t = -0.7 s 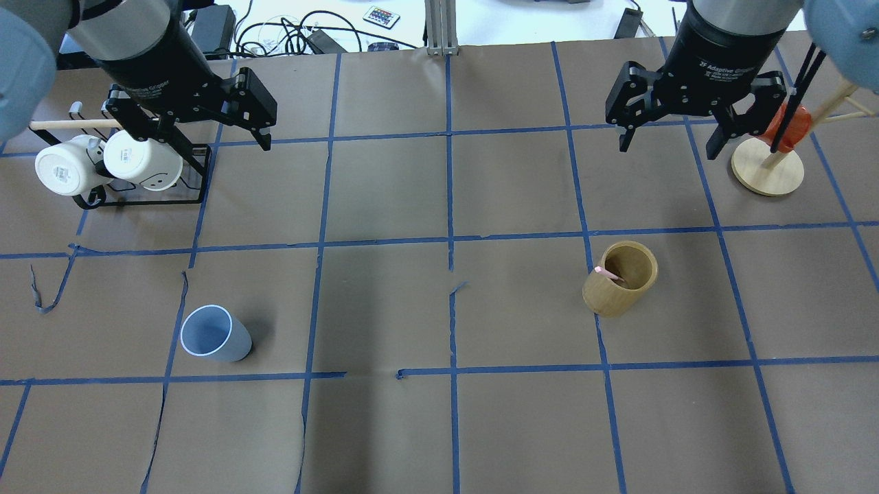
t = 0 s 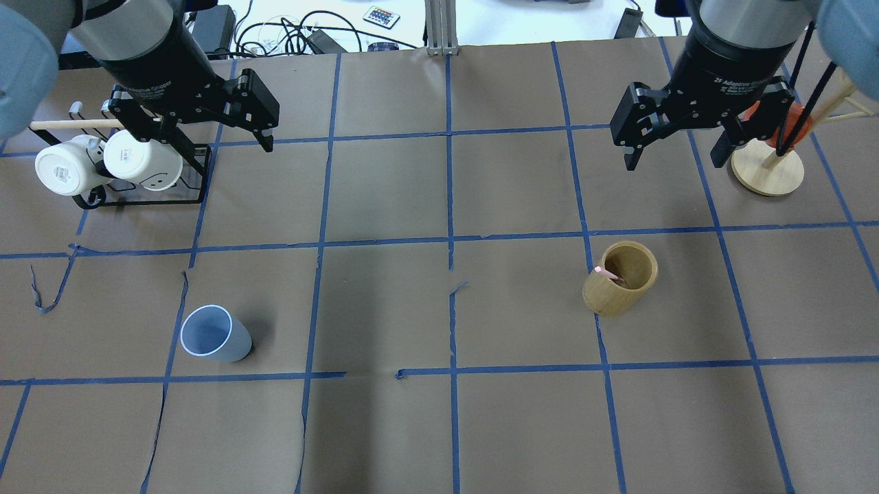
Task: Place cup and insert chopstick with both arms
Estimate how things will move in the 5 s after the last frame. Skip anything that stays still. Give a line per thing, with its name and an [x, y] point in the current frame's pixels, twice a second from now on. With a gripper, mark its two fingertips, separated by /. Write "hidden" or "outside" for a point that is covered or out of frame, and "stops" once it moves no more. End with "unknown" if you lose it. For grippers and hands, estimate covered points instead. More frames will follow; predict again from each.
light blue cup: [216, 333] [216, 333] [216, 333] [216, 333] [216, 333] [216, 333] [216, 333] [216, 339] [247, 321] [308, 285] [389, 278]
robot's left gripper: [196, 155]/[267, 146] [196, 155]/[267, 146] [195, 157]/[267, 148] [191, 158]/[262, 153] [119, 216]/[181, 226] [128, 306]/[177, 306] [152, 336]/[197, 332] [177, 347]/[198, 344] [193, 338]/[196, 338] [284, 294]/[287, 293] [378, 280]/[382, 279]
robot's right gripper: [631, 163]/[711, 161] [632, 164]/[711, 161] [632, 165]/[712, 163] [634, 168]/[714, 168] [657, 162]/[734, 181] [618, 187]/[682, 221] [587, 236]/[643, 272] [577, 257]/[625, 290] [587, 274]/[606, 288] [594, 280]/[600, 284] [597, 262]/[602, 267]

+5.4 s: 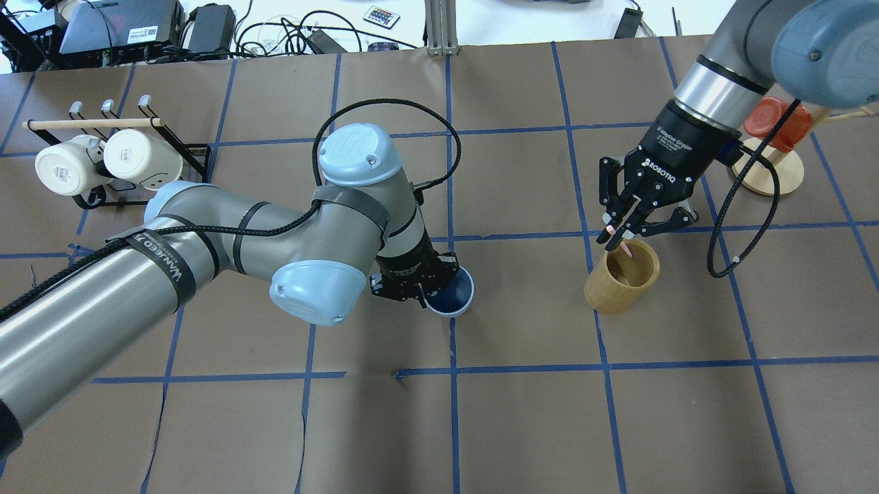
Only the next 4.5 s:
pink chopstick: [624, 247] [622, 219] [602, 187] [542, 171] [475, 196] [447, 233] [444, 268] [430, 274] stops
robot's left gripper: [424, 301]/[427, 300] [423, 309]/[437, 305] [339, 225]/[394, 221] [230, 151]/[296, 150] [210, 147]/[278, 145] [208, 149]/[276, 147] [207, 149]/[274, 147] [207, 154]/[275, 152] [201, 156]/[270, 155] [200, 156]/[269, 155]
robot's right gripper: [602, 243]/[608, 247] [603, 210]/[609, 215] [569, 169]/[574, 175] [480, 157]/[484, 163] [438, 186]/[441, 192] [427, 216]/[430, 222] [425, 227]/[436, 250] [448, 180]/[481, 236] [532, 136]/[592, 178] [600, 139]/[679, 143]

